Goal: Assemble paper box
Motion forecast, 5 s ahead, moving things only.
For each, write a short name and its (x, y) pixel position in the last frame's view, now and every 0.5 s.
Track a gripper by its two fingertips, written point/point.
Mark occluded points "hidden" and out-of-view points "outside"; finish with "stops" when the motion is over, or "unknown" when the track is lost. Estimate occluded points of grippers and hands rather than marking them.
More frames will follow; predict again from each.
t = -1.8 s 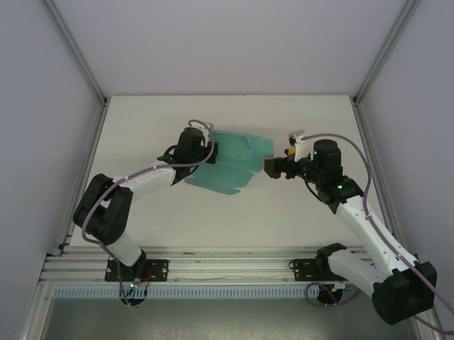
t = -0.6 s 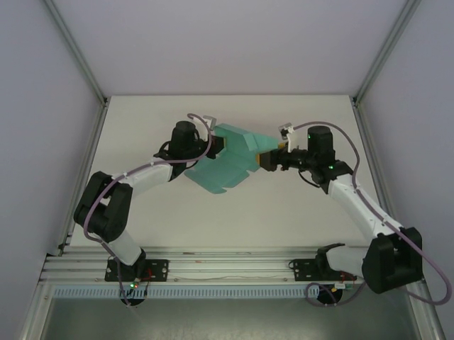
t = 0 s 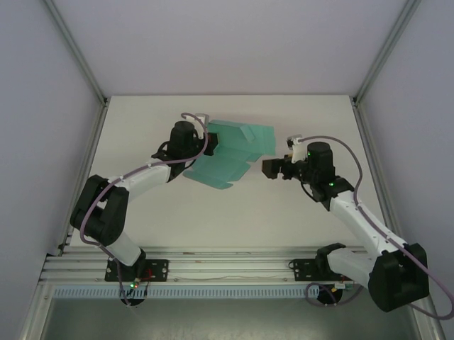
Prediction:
robot's left gripper: (219, 136)/(220, 137) (221, 138)/(222, 138) (215, 141)/(216, 141) (215, 140)/(216, 140) (211, 138)/(213, 138) (212, 133)/(214, 133) (214, 124)/(216, 124) (213, 133)/(214, 133) stops
robot's right gripper: (261, 166)/(279, 153) (249, 158)/(269, 147) (244, 157)/(266, 148) (261, 157)/(286, 148) (245, 165)/(264, 157) (248, 168)/(248, 168) (248, 163)/(248, 163) (271, 157)/(289, 151) (267, 146)/(282, 136) (245, 153)/(253, 143) (239, 145)/(247, 139)

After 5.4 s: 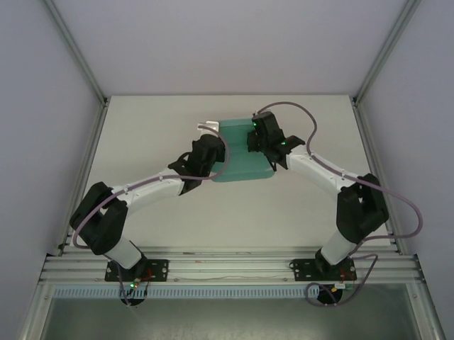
teal paper box: (241, 152) (245, 148) (246, 148) (240, 155) (235, 171) (231, 187) (232, 186) (234, 179) (229, 180) stops
robot's left gripper: (219, 138)/(220, 138) (219, 136)/(221, 137) (222, 137)/(224, 137) (217, 138)/(218, 138) (218, 137)/(219, 138) (231, 162)/(232, 163) (230, 174)/(231, 175) (233, 162)/(234, 170) (238, 139)/(242, 163) (179, 107)/(205, 117) (161, 157)/(186, 156)
robot's right gripper: (250, 136)/(252, 136) (255, 132)/(256, 131) (257, 129)/(258, 129) (247, 139)/(263, 133) (256, 138)/(280, 129) (273, 155)/(297, 150) (273, 162)/(298, 158) (277, 166)/(301, 162) (283, 163)/(308, 159) (254, 166)/(270, 154) (229, 167)/(234, 157)

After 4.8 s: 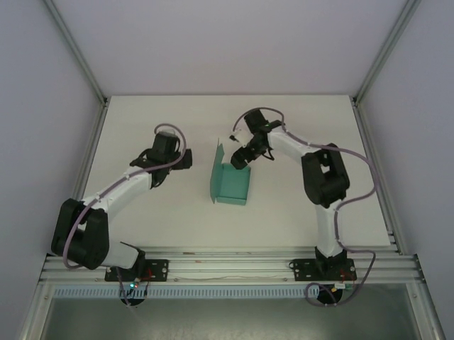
teal paper box: (229, 180) (228, 178) (229, 167) (229, 156) (232, 148) (238, 155) (236, 156) (236, 156) (236, 156) (234, 150) (233, 142)
robot's left gripper: (164, 155)/(189, 155) (160, 157)/(186, 155) (162, 158)/(187, 156) (162, 158)/(187, 156) (160, 158)/(185, 156) (162, 157)/(187, 155) (175, 152)/(199, 156) (197, 138)/(216, 150) (210, 137)/(216, 142) (214, 138)/(215, 139) (219, 131)/(219, 131)
robot's right gripper: (233, 165)/(240, 152) (231, 170)/(236, 163) (230, 164)/(232, 161) (232, 161)/(233, 160) (250, 167)/(251, 166) (249, 175)/(257, 172) (241, 164)/(260, 158) (248, 144)/(262, 125) (250, 139)/(252, 134) (251, 137)/(251, 137) (248, 129)/(248, 129)

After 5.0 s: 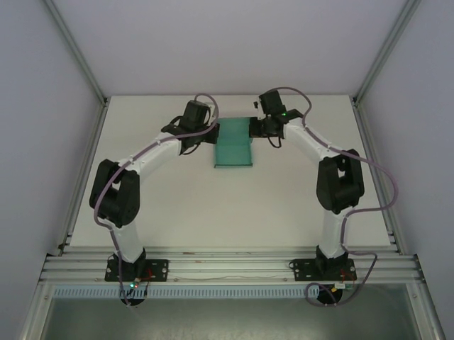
teal paper box: (233, 142) (235, 139) (235, 143) (237, 152) (238, 155) (237, 156) (237, 157) (237, 157) (236, 158) (234, 156) (233, 154)
robot's left gripper: (219, 131)/(219, 131) (224, 127)/(224, 127) (225, 138)/(225, 138) (219, 154)/(230, 154) (210, 144)/(232, 144) (215, 147)/(234, 142) (218, 154)/(232, 150) (221, 157)/(233, 153) (223, 155)/(228, 153) (220, 155)/(223, 154) (218, 155)/(221, 154)
robot's right gripper: (248, 129)/(248, 129) (248, 130)/(248, 130) (250, 138)/(250, 138) (253, 146)/(253, 146) (253, 150)/(253, 150) (251, 151)/(251, 151) (248, 169)/(256, 167) (250, 171)/(272, 164) (255, 152)/(275, 154) (245, 157)/(262, 161) (238, 150)/(248, 155)

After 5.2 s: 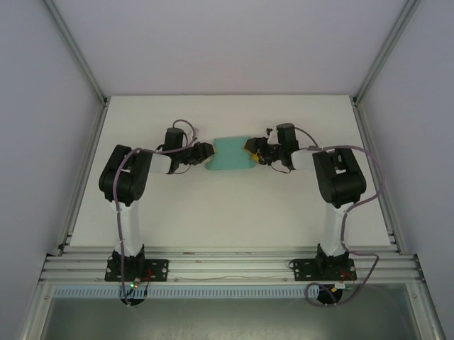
teal paper box: (232, 153) (235, 160) (238, 167) (240, 172) (240, 170) (242, 166) (239, 168) stops
robot's left gripper: (216, 154)/(219, 152) (205, 137)/(221, 139) (226, 152)/(231, 178) (231, 160)/(232, 186) (228, 159)/(229, 183) (230, 160)/(231, 177) (228, 161)/(229, 175) (228, 167)/(229, 178) (229, 165)/(230, 176) stops
robot's right gripper: (240, 149)/(245, 153) (243, 147)/(247, 150) (251, 157)/(256, 163) (249, 162)/(253, 169) (251, 160)/(255, 168) (248, 154)/(258, 173) (278, 131)/(298, 142) (257, 149)/(273, 136) (256, 161)/(261, 154) (255, 153)/(255, 153) (254, 154)/(254, 154)

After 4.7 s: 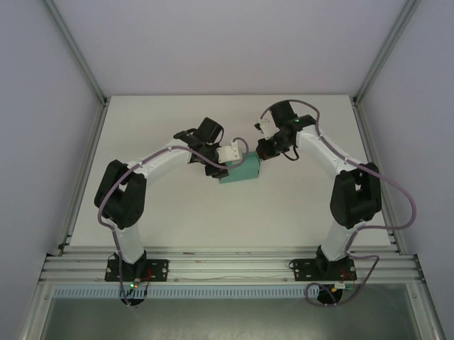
teal paper box: (239, 168) (238, 169) (238, 169) (237, 170) (237, 168) (238, 170) (239, 171) (242, 174) (245, 175) stops
robot's left gripper: (229, 163)/(230, 174) (229, 162)/(231, 174) (221, 149)/(231, 172) (213, 156)/(222, 166) (220, 158)/(220, 159) (223, 162)/(224, 162) (224, 163)/(224, 163) (226, 170)/(226, 170) (228, 169)/(228, 169) (229, 170)/(229, 171) (219, 173)/(238, 187)
robot's right gripper: (254, 154)/(255, 154) (254, 155)/(254, 155) (254, 156)/(254, 156) (255, 158)/(255, 158) (255, 161)/(255, 161) (256, 165)/(256, 164) (256, 166)/(256, 165) (258, 169)/(259, 168) (252, 170)/(270, 165) (260, 164)/(271, 164) (259, 164)/(267, 164)

